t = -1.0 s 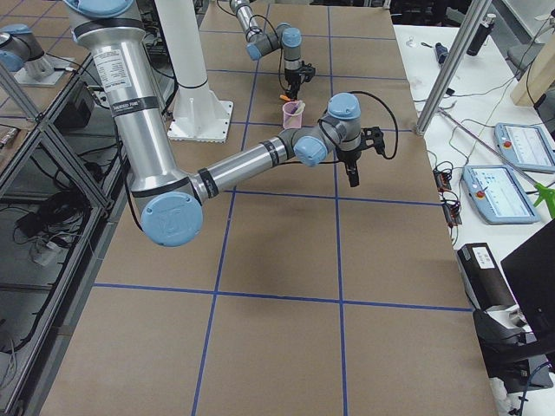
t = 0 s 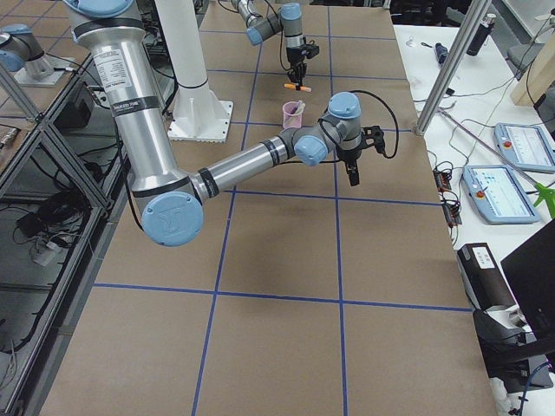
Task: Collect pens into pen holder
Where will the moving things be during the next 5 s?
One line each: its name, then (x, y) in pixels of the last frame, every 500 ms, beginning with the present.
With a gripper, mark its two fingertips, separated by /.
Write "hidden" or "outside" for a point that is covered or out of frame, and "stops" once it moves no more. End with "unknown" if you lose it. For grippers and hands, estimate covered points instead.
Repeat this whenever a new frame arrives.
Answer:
orange pen: (297, 88) (298, 90) (298, 93) (297, 99) (296, 107) (294, 111) (293, 116) stops
robot's left gripper: (301, 91)/(299, 92) (300, 91)/(298, 91) (302, 97)/(299, 97) (302, 99)/(299, 99) (303, 101)/(298, 101) (309, 99)/(295, 98) (321, 90)/(310, 92) (336, 59)/(328, 62) (341, 27)/(333, 33) (337, 7)/(329, 14) outside/(318, 5)
robot's right gripper: (349, 164)/(354, 185) (349, 163)/(354, 184) (349, 163)/(355, 184) (350, 163)/(355, 184) (350, 162)/(355, 183) (353, 165)/(359, 186) (360, 193)/(369, 216) (335, 247)/(341, 274) (311, 276)/(315, 307) (308, 275)/(310, 306) (305, 279)/(305, 310)

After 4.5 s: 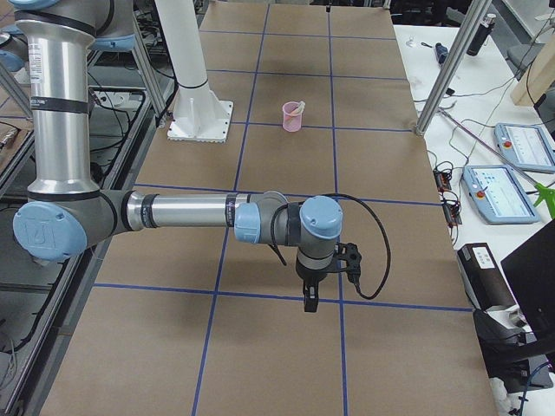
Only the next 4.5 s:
robot's left gripper: (335, 7)/(328, 14) outside/(317, 4) outside outside stops

